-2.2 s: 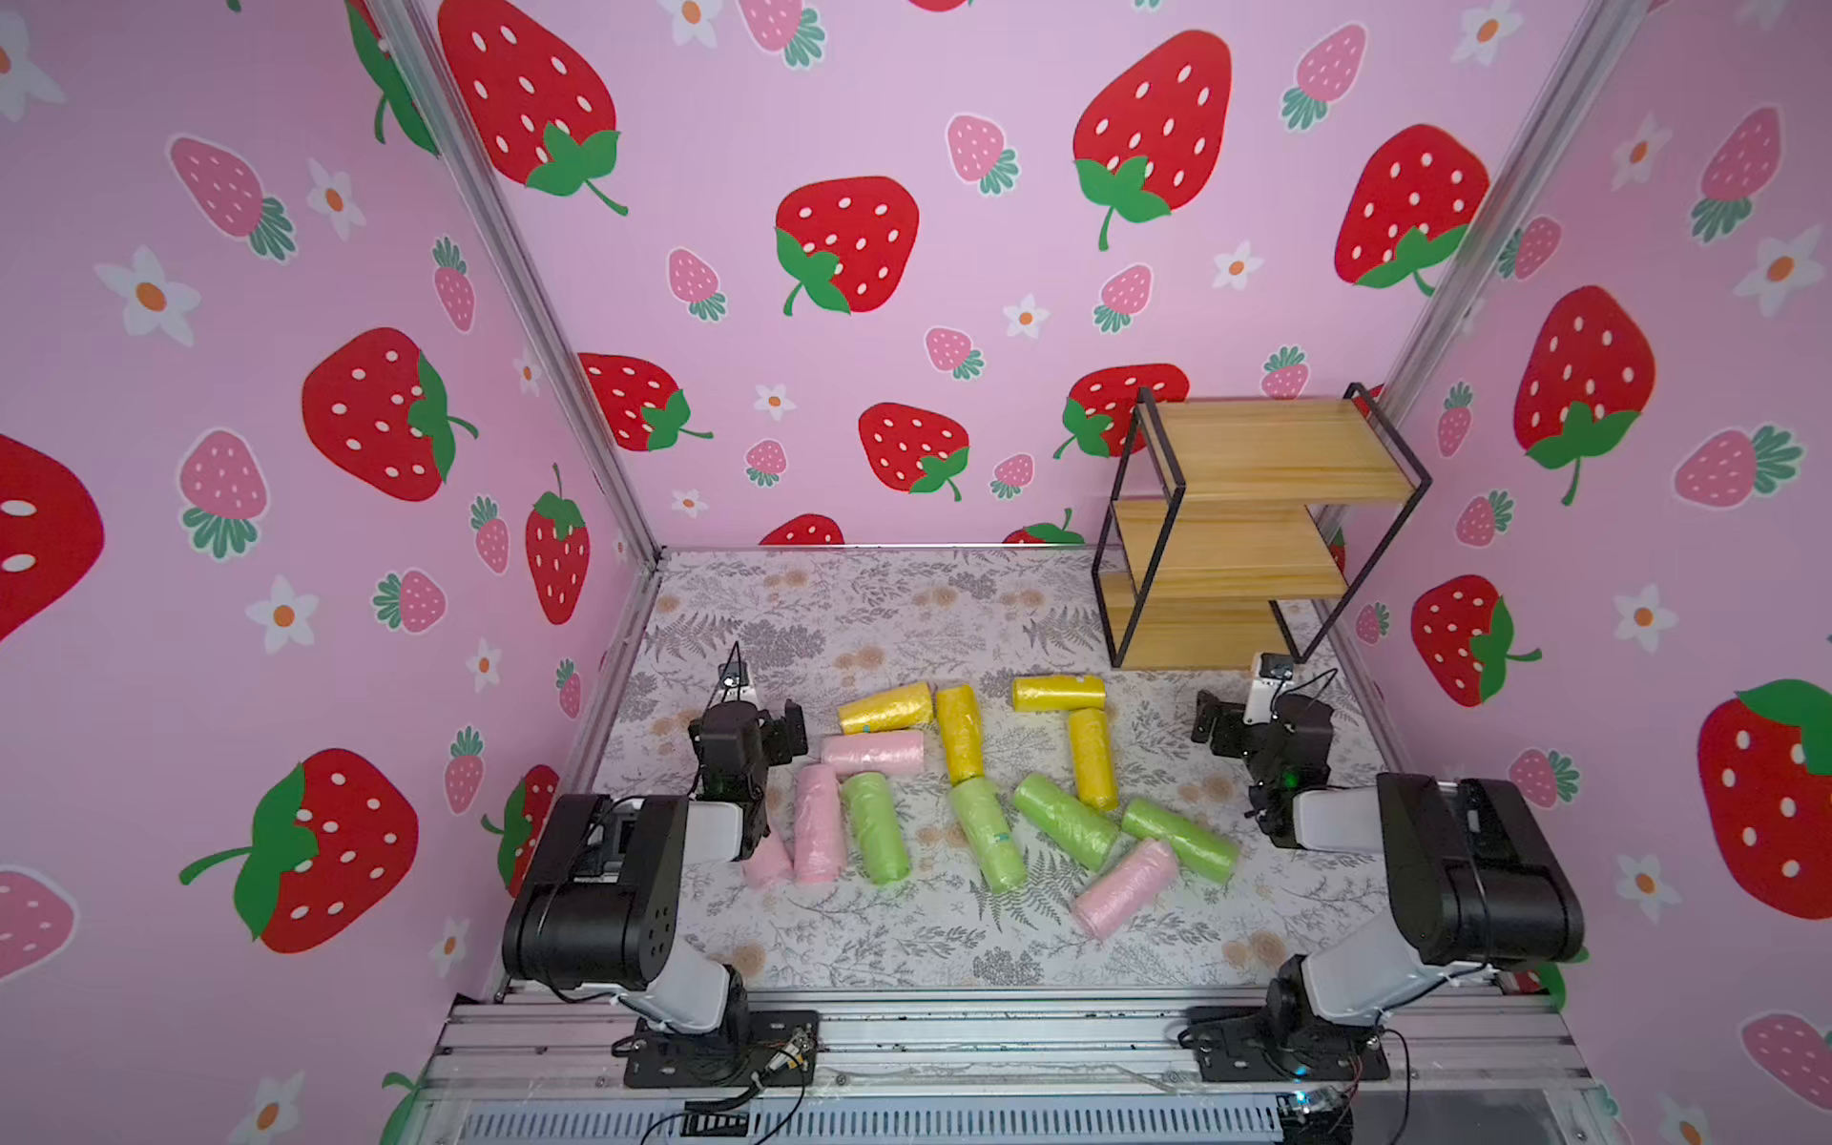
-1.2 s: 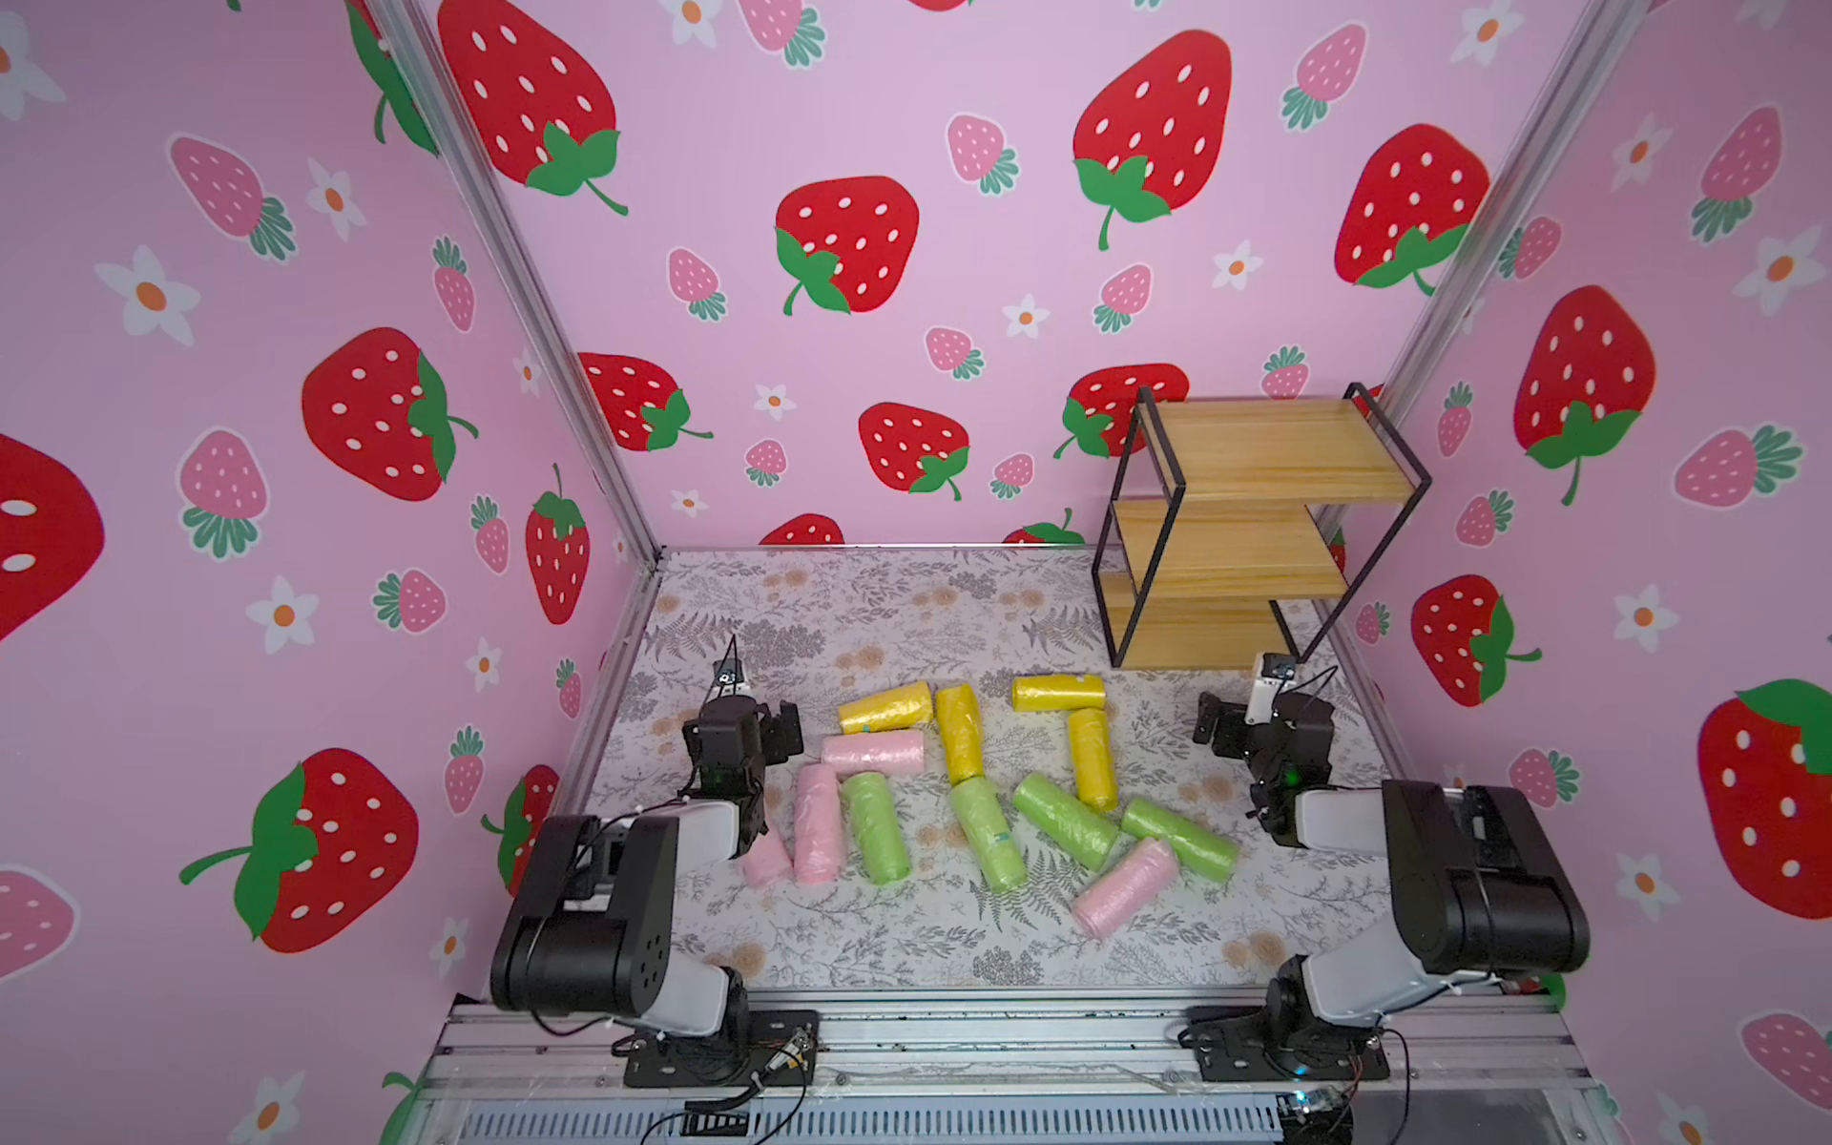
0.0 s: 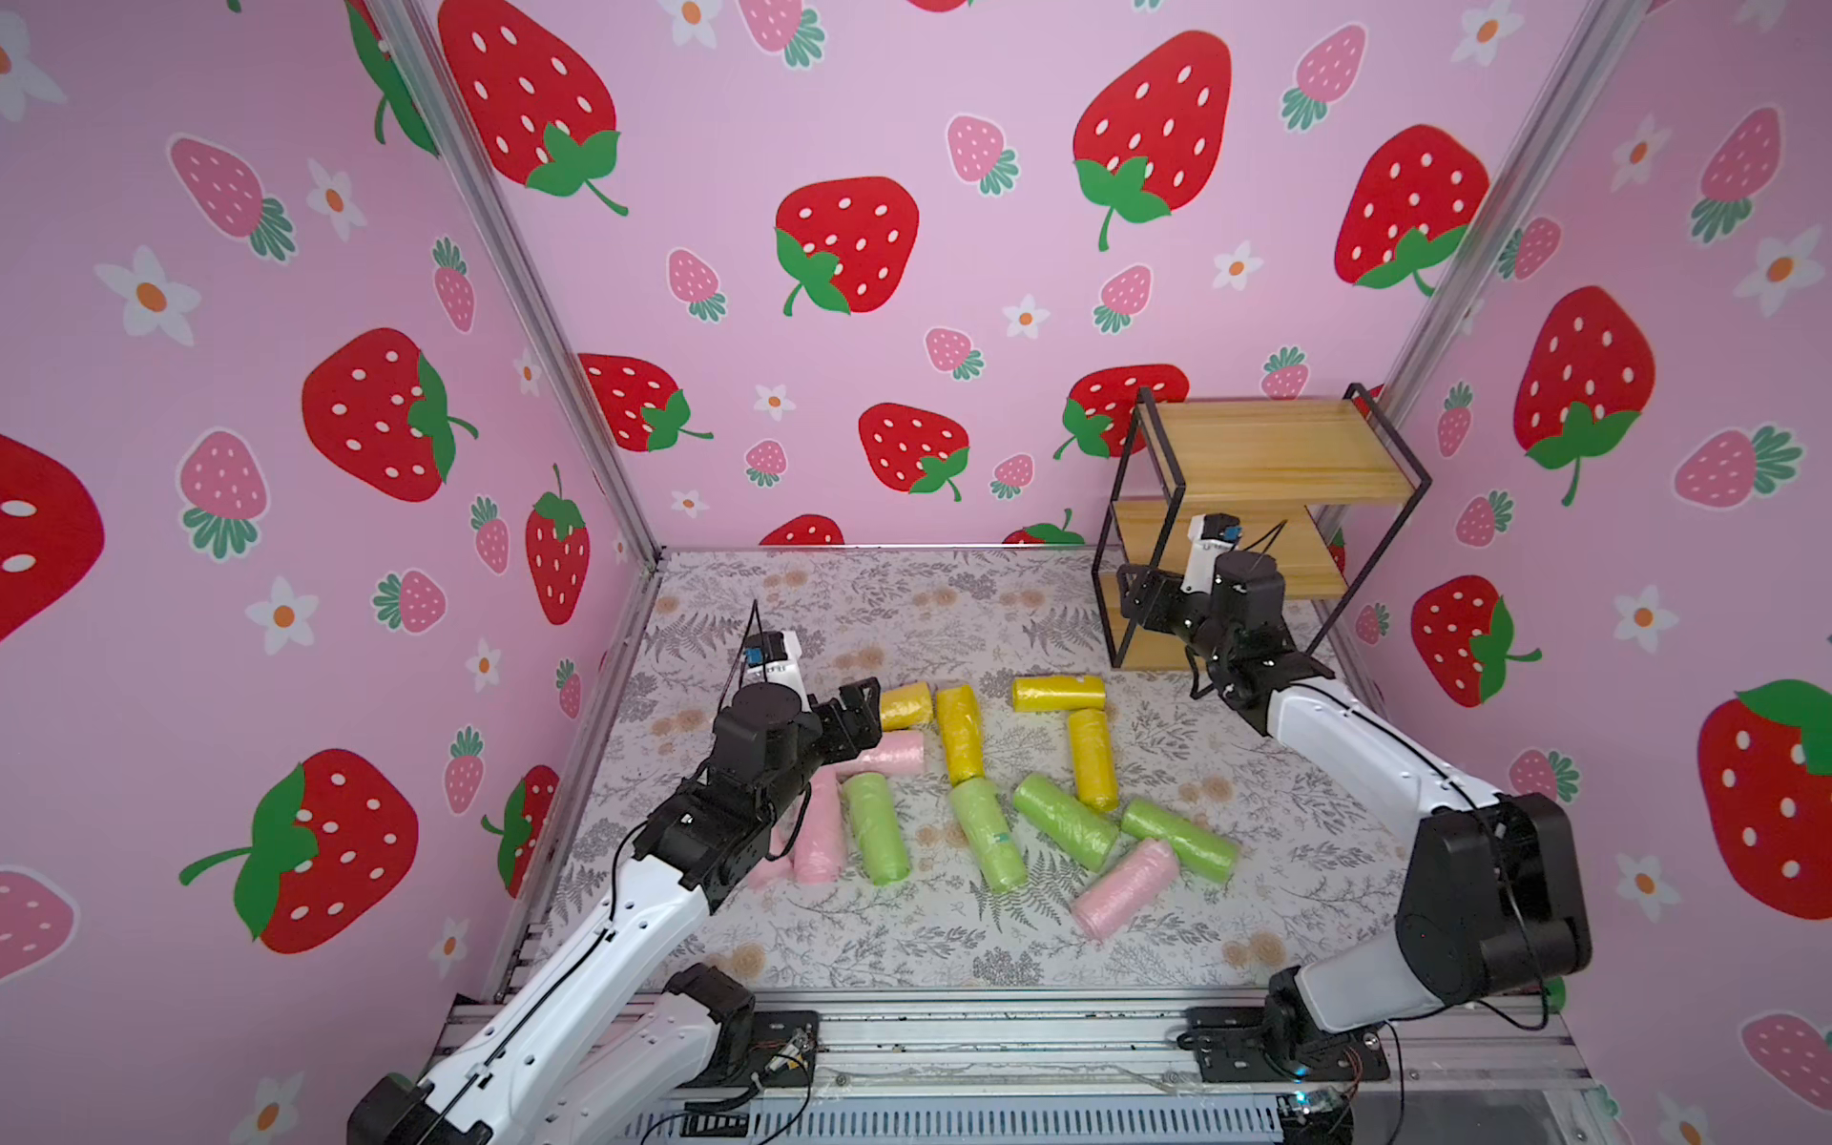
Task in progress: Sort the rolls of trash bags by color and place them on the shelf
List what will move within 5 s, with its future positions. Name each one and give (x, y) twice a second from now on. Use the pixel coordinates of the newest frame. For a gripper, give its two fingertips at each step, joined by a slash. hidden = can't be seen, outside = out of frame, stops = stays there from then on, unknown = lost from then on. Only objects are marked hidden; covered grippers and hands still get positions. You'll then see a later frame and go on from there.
wooden three-tier shelf: (1245, 524) (1248, 524) (1248, 523) (1234, 521) (1131, 535) (1086, 545) (1053, 552) (1028, 558) stops
robot's left gripper: (818, 698)/(877, 684) (820, 702)/(882, 695) (810, 712)/(864, 708) (794, 725)/(848, 721) (773, 760)/(834, 750) (746, 775)/(815, 762) (737, 774)/(812, 758) (755, 776)/(830, 750) (771, 780)/(837, 744) (773, 792)/(836, 754) (780, 804)/(844, 765)
robot's right gripper: (1122, 568)/(1170, 577) (1127, 566)/(1167, 578) (1137, 555)/(1151, 558) (1107, 551)/(1122, 554) (982, 577)/(995, 576) (904, 602)/(920, 600) (922, 662)/(969, 651) (1030, 726)/(1094, 716) (1088, 787)/(1141, 794) (1078, 805)/(1121, 810) (1100, 803)/(1113, 804)

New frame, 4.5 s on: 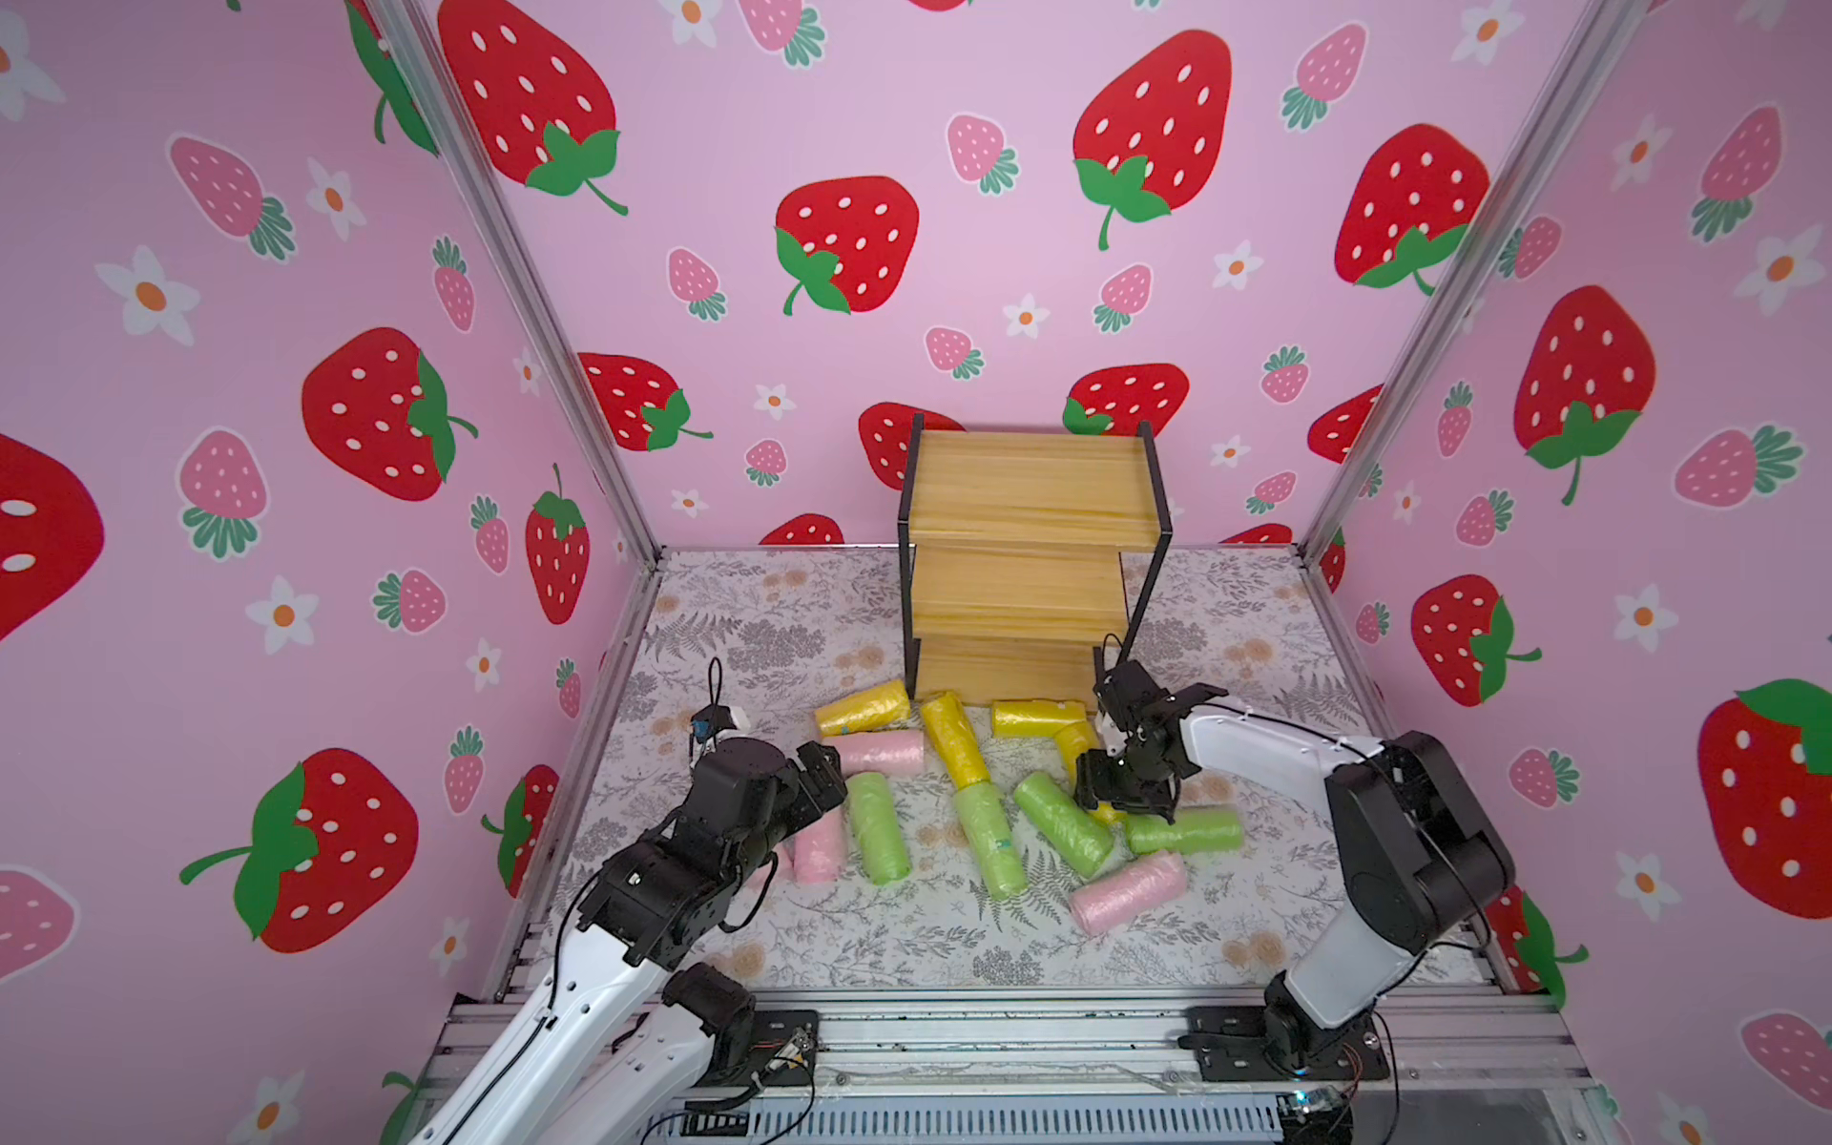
thick yellow bag roll: (1088, 773) (1106, 759) (1077, 742) (1020, 724) (999, 720) (983, 718) (972, 720) (950, 727) (937, 718) (928, 715) (918, 711)
robot's left gripper: (773, 792)/(836, 754) (780, 804)/(844, 765) (869, 755)/(914, 729) (933, 708)/(963, 690) (967, 705)/(991, 696) (974, 702)/(980, 697) (961, 702)/(963, 698) (930, 708)/(932, 703) (915, 703)/(916, 697) (912, 702)/(914, 696) (890, 700)/(891, 694)
robot's right gripper: (1078, 805)/(1121, 810) (1100, 803)/(1113, 804) (1087, 758)/(1108, 761) (1007, 773)/(1023, 774) (982, 771)/(994, 773) (968, 771)/(980, 773) (957, 759)/(985, 765) (978, 742)/(1017, 749) (950, 749)/(993, 757) (934, 752)/(967, 756) (924, 748)/(946, 752)

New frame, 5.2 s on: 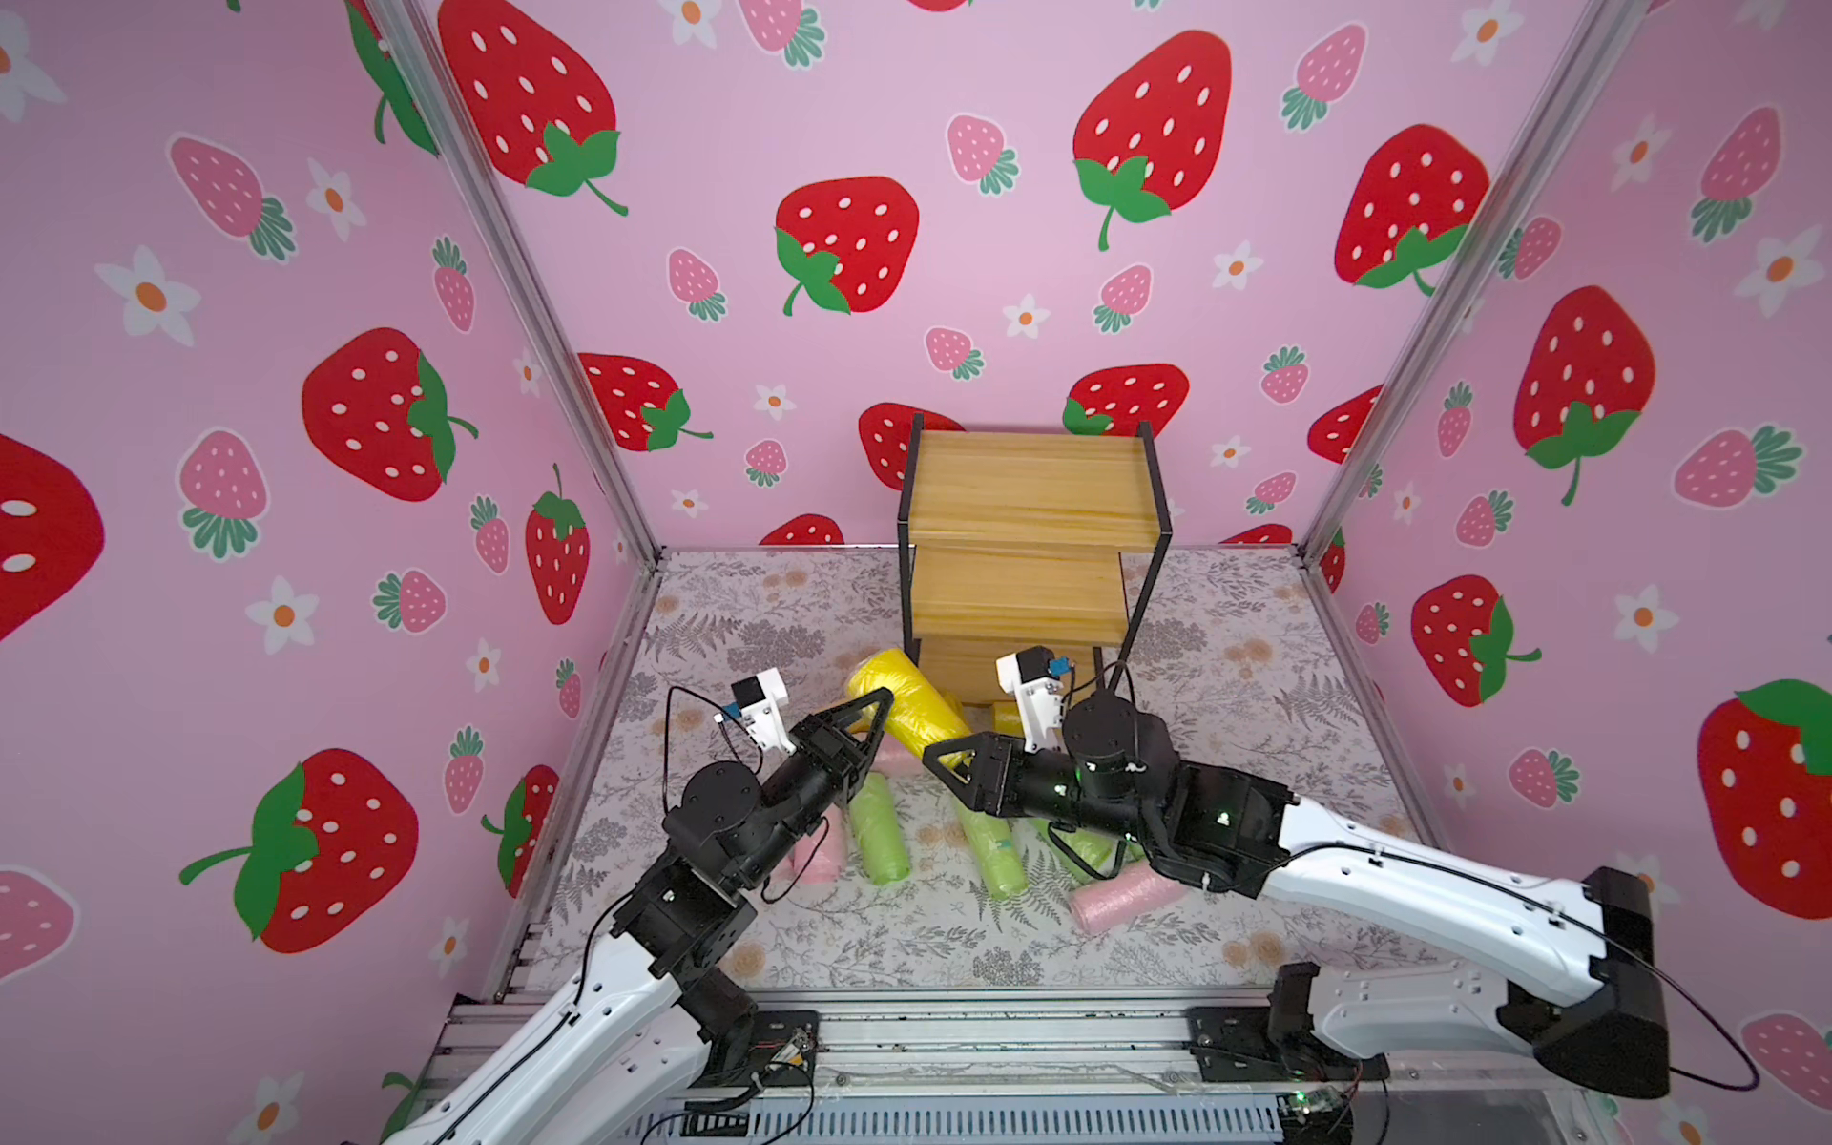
thick yellow bag roll: (913, 710) (933, 704) (1060, 538) (1131, 450) (1116, 481) stops
robot's left gripper: (888, 701)/(889, 695) (883, 722)/(893, 683) (861, 724)/(885, 684) (864, 733)/(905, 694) (873, 765)/(928, 728) (873, 770)/(927, 733) (869, 792)/(923, 754) (862, 802)/(918, 764) stops
robot's right gripper: (921, 747)/(941, 750) (935, 737)/(954, 740) (1079, 529)/(1100, 538) (1103, 485)/(1122, 499) (1118, 460)/(1166, 492) (1164, 558)/(1229, 566) (1123, 715)/(1168, 734) (1036, 722)/(1081, 748) (1010, 737)/(1063, 700) (1032, 768)/(1068, 719) (1027, 754)/(1062, 708)

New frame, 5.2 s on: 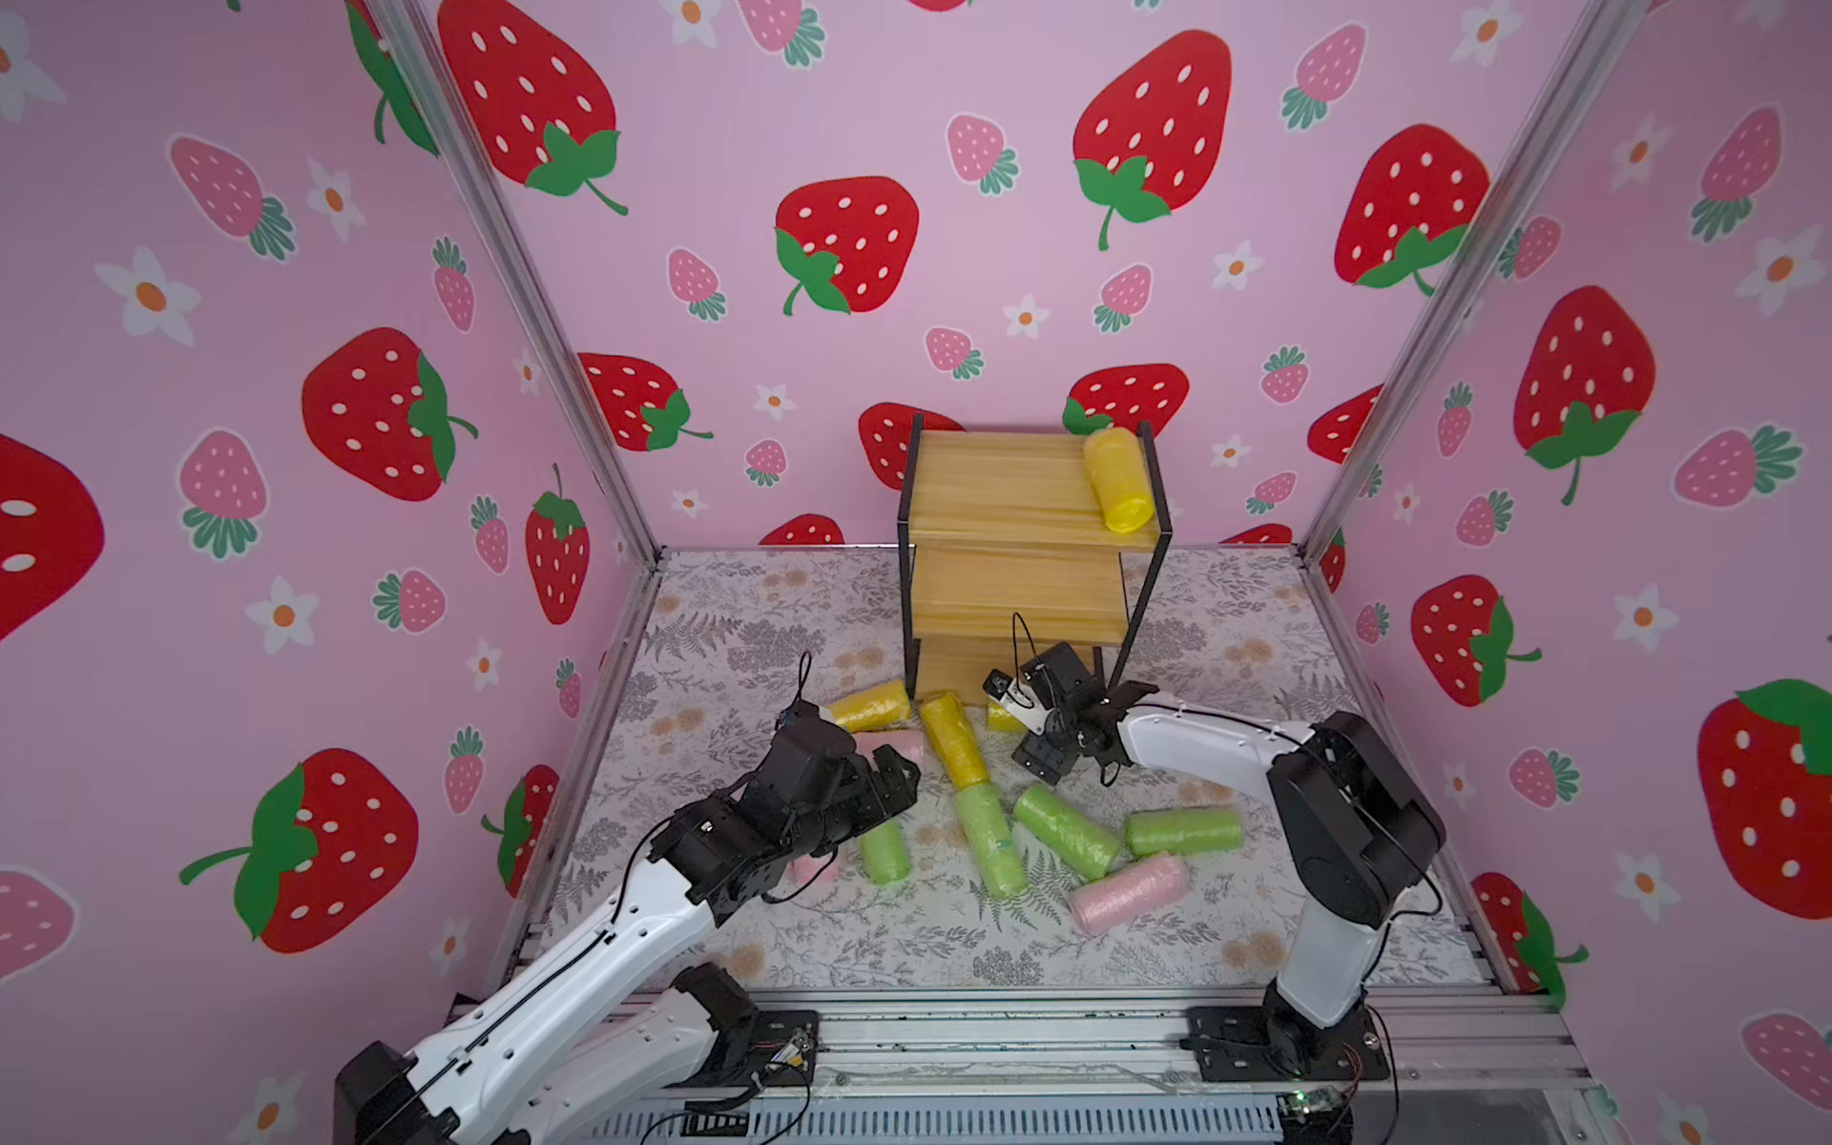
slim yellow bag roll: (1036, 716) (1033, 719) (1028, 725) (1028, 724) (1026, 725) (1018, 731) (1019, 735) (1029, 738) (1039, 741) (1020, 742) (1001, 743)
robot's left gripper: (858, 806)/(918, 772) (861, 808)/(921, 774) (865, 805)/(923, 771) (885, 808)/(944, 776) (888, 801)/(947, 768) (904, 804)/(964, 776) (899, 785)/(959, 760) (892, 784)/(952, 760) (903, 786)/(966, 760) (947, 772)/(991, 734) (972, 731)/(1009, 695)
robot's right gripper: (1030, 750)/(1063, 702) (1026, 739)/(1058, 696) (1024, 753)/(1051, 724) (1027, 757)/(1071, 713) (1026, 760)/(1067, 723) (1013, 779)/(1055, 745) (1018, 780)/(1050, 760) (1026, 769)/(1043, 760) (1052, 786)/(1072, 779) (1048, 779)/(1068, 777) (1002, 799)/(1017, 797)

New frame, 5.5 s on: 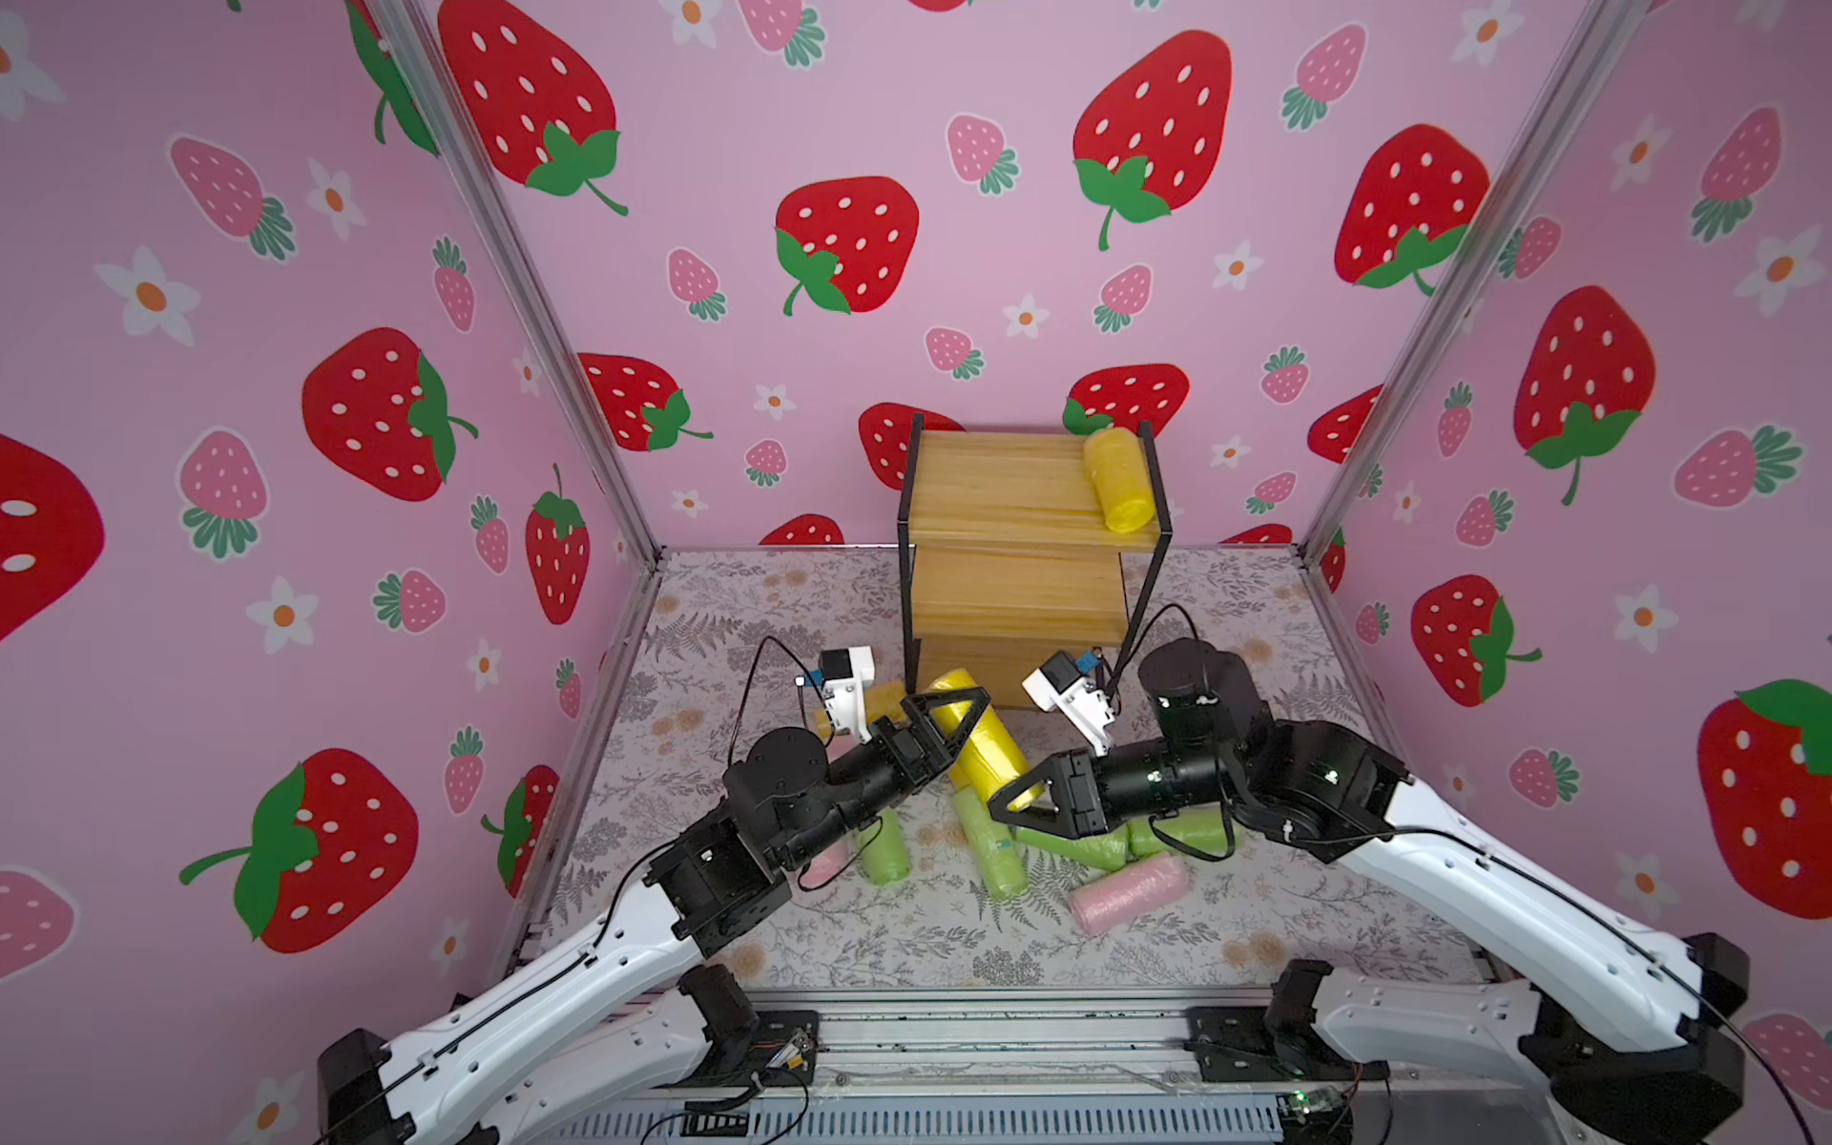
slim yellow bag roll: (982, 744) (969, 755) (951, 784) (941, 781) (938, 780) (935, 773) (947, 731) (1028, 564) (1063, 465) (1030, 468) (1023, 469)
robot's left gripper: (959, 723)/(986, 696) (967, 718)/(975, 710) (940, 758)/(947, 745) (925, 755)/(928, 741) (925, 754)/(928, 740) (921, 753)/(925, 739) (917, 740)/(925, 717) (866, 738)/(893, 719) (871, 751)/(909, 737) (857, 769)/(923, 747) (863, 764)/(936, 743)
robot's right gripper: (983, 808)/(994, 805) (973, 808)/(995, 804) (1016, 780)/(1031, 782) (957, 789)/(993, 807) (939, 784)/(966, 798) (924, 788)/(948, 800) (934, 762)/(948, 766) (1011, 549)/(1034, 556) (1083, 471)/(1105, 482) (1054, 449)/(1104, 472) (1144, 454)/(1204, 473)

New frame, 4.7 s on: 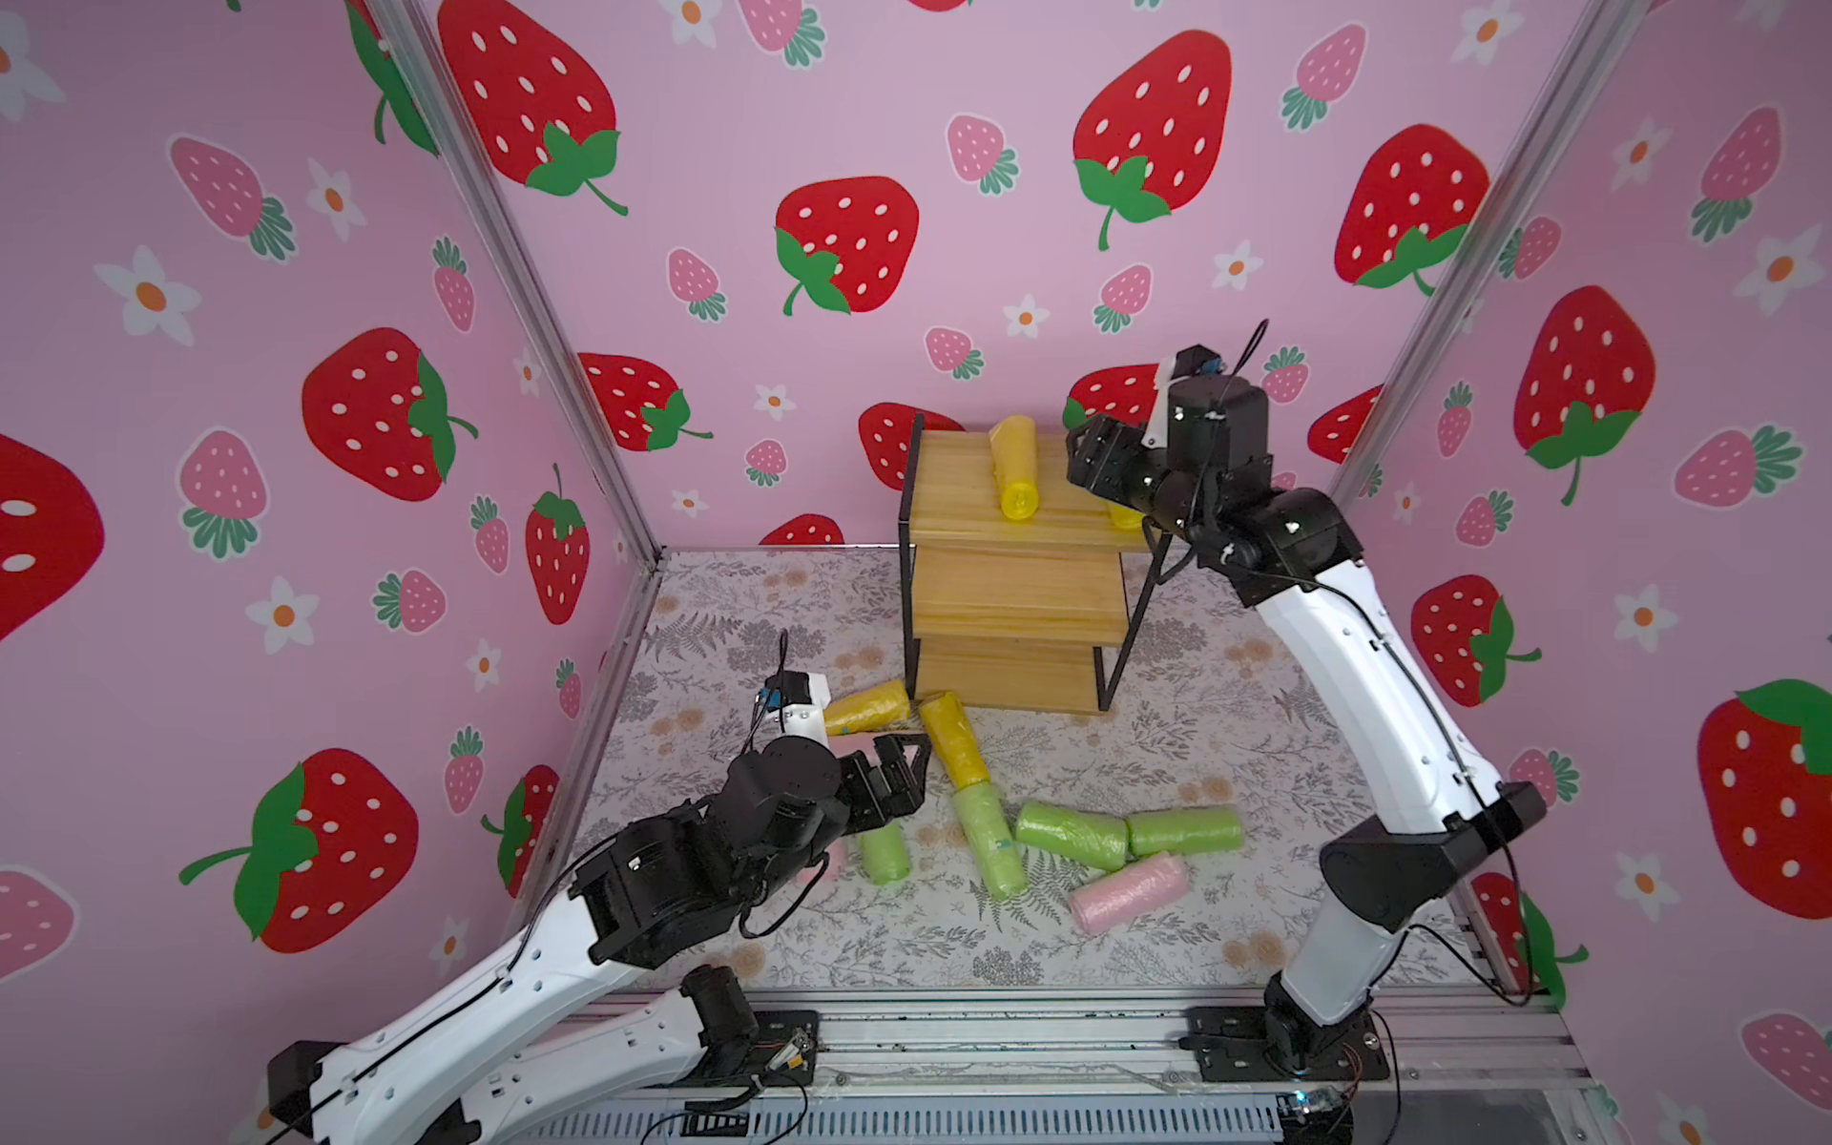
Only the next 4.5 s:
yellow bag roll: (953, 741) (953, 741) (953, 741) (953, 741) (953, 741) (953, 741) (955, 741) (952, 764) (944, 772) (903, 780)
green bag roll: (990, 839) (990, 839) (990, 839) (990, 839) (990, 839) (990, 839) (990, 839) (993, 873) stops
robot's left gripper: (859, 764)/(930, 743) (865, 755)/(935, 727) (899, 762)/(966, 739) (920, 742)/(977, 722) (931, 731)/(974, 711) (930, 733)/(969, 716) (944, 733)/(963, 724) (935, 760)/(954, 748) (930, 743)/(944, 729) (891, 764)/(895, 749)
robot's right gripper: (1068, 436)/(1122, 458) (1161, 545)/(1224, 556) (1159, 709)/(1216, 718) (1159, 766)/(1215, 772) (1168, 789)/(1227, 793) (1168, 794)/(1228, 796) (1166, 796)/(1226, 800) (1172, 778)/(1239, 784) (1079, 791)/(1122, 807) (908, 825)/(963, 819)

